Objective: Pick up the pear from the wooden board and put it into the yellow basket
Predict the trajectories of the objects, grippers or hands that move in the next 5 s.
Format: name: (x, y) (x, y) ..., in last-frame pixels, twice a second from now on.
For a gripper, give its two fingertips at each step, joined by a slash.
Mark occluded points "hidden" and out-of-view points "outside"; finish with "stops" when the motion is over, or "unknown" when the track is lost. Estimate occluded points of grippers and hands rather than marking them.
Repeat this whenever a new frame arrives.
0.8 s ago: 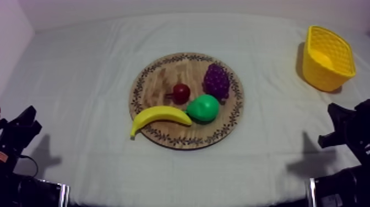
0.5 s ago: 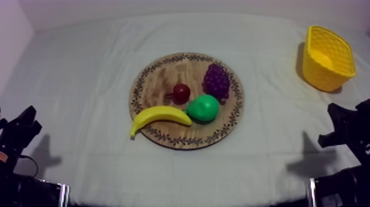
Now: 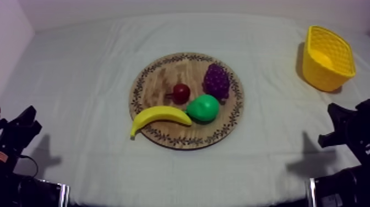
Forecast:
green toy pear: (204, 108) (204, 108) (204, 108) (204, 108) (204, 108) (204, 108) (203, 107) (203, 105) (203, 103) (221, 90) (267, 60)
robot's right gripper: (335, 106)/(335, 106) (332, 107)/(333, 106) (336, 90)/(336, 90) (342, 36)/(343, 36) (292, 47)/(293, 47) (243, 75)/(243, 73) (228, 99)/(231, 66) (209, 111)/(213, 77) (201, 117)/(205, 87) (207, 89)/(212, 67) (247, 16)/(260, 2)

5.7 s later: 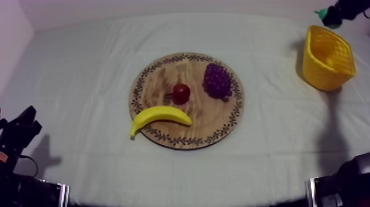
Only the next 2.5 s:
green toy pear: (330, 18) (327, 67) (328, 65) (325, 62) stops
robot's right gripper: (325, 20)/(341, 19) (324, 33)/(347, 31) (319, 34)/(335, 31) (321, 75)/(322, 75) (325, 112)/(325, 112) (332, 106)/(332, 106)

